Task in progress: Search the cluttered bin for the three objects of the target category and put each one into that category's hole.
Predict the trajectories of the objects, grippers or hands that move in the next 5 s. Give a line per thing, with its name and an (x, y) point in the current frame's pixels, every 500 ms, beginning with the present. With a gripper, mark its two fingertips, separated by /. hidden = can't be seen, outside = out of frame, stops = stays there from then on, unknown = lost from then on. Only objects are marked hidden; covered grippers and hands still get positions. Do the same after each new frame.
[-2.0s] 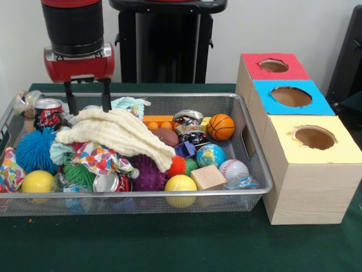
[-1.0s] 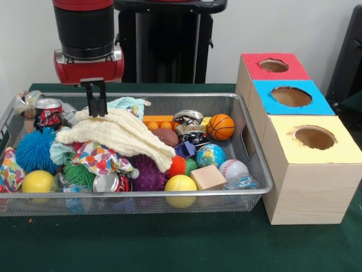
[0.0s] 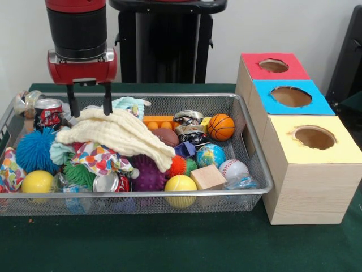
cream knitted cloth: (118, 134) (118, 134) (118, 134) (119, 138) (109, 139) (105, 138) (104, 131) (103, 95) (132, 83) (186, 77) (218, 100)
crumpled polka-dot cloth: (101, 158) (101, 158) (101, 158) (105, 160) (100, 160) (96, 159) (92, 146) (80, 93) (108, 78) (164, 71) (204, 96)
gripper: (101, 115)/(77, 117) (103, 111)/(79, 113) (117, 120)/(93, 123) (130, 147)/(108, 150) (119, 161)/(106, 163) (107, 161)/(107, 161) (100, 141)/(100, 141) (89, 87)/(89, 87) (113, 73)/(113, 73) (175, 64)/(175, 64) (225, 58)/(217, 58)

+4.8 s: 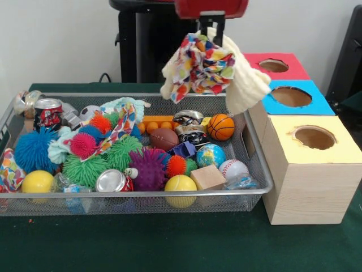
cream knitted cloth: (219, 73) (215, 142) (217, 138) stops
crumpled polka-dot cloth: (201, 66) (209, 142) stops
polka-dot cloth: (114, 130) (114, 130) (114, 130) (114, 130) (114, 130) (114, 130) (117, 130) (121, 130) (131, 129) (135, 127) (137, 121)
multicolored spiky caterpillar toy: (93, 134) (93, 134) (93, 134) (93, 134) (93, 134) (93, 134) (96, 133) (103, 133) (122, 134) (122, 140) (123, 142)
gripper: (207, 59)/(207, 59) (235, 57)/(211, 57) (221, 56)/(197, 56) (165, 53)/(141, 51) (93, 65)/(71, 61) (70, 98)/(50, 94) (78, 123)/(58, 121) (94, 127)/(75, 125) (117, 125)/(97, 124) (108, 128)/(108, 128) (108, 129)/(108, 129)

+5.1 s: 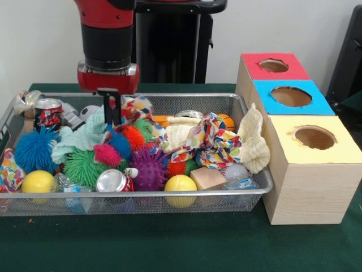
polka-dot cloth: (137, 120) (158, 94) (191, 83) (179, 95) (154, 112) (148, 116) stops
multicolored spiky caterpillar toy: (123, 142) (130, 151) (134, 150) stops
gripper: (111, 122)/(111, 122) (146, 70)/(146, 70) (182, 52)/(182, 52) (195, 55)/(178, 55) (194, 58)/(170, 58) (175, 58)/(151, 58) (91, 60)/(69, 57) (66, 80)/(46, 77) (80, 110)/(60, 108) (89, 133)/(69, 133) (86, 149)/(66, 148)

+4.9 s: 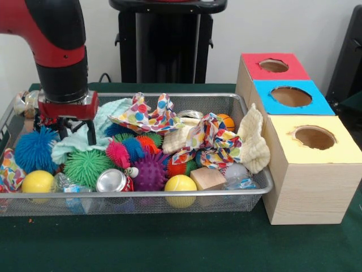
polka-dot cloth: (148, 116) (148, 116) (147, 116) (148, 116) (155, 114) (163, 108) (164, 106) (167, 105) (179, 102) (186, 100) hidden
mint green cloth: (95, 130) (92, 134) (90, 137) (96, 134) (123, 123) (155, 112) (158, 108) (160, 104) (172, 98) (179, 102) (178, 110)
gripper: (86, 147)/(66, 146) (82, 159)/(62, 158) (74, 166)/(74, 166) (85, 153)/(85, 153) (138, 118)/(138, 118) (179, 105)/(179, 105) (174, 98)/(174, 98) (179, 89)/(179, 89) (204, 85)/(204, 85) (212, 78)/(206, 78) (209, 78)/(187, 76)

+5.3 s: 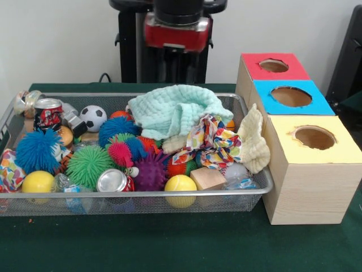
blue spiky ball with eyes: (39, 152) (39, 152) (39, 152) (39, 152) (37, 154) (27, 157) (24, 158) (25, 152) (57, 114) (91, 89) (80, 94)
orange striped tiger toy: (62, 160) (62, 160) (62, 160) (62, 160) (59, 162) (50, 162) (48, 163) (49, 156) (83, 121) (119, 98) (108, 102)
gripper: (189, 81)/(168, 79) (97, 100)/(77, 95) (69, 114)/(49, 109) (79, 145)/(60, 142) (72, 158)/(52, 155) (53, 165)/(34, 162) (45, 167)/(41, 166) (49, 158)/(45, 157) (80, 117)/(76, 117) (115, 99)/(111, 99) (105, 101)/(101, 101)

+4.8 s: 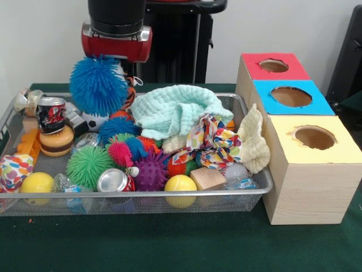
blue spiky ball with eyes: (98, 86) (52, 107) (59, 107) (103, 91) (88, 97) (52, 148) (50, 159) stops
orange striped tiger toy: (126, 94) (80, 115) (86, 114) (127, 98) (114, 102) (91, 136) (89, 142) (89, 142) (89, 142) (91, 141) (92, 141)
gripper: (119, 95)/(115, 95) (72, 121)/(67, 120) (80, 115)/(76, 115) (128, 97)/(124, 97) (109, 102)/(106, 102) (104, 112)/(85, 110) (102, 114)/(82, 112) (96, 113)/(76, 111) (92, 128)/(73, 126) (101, 138)/(83, 136) (98, 140)/(83, 138)

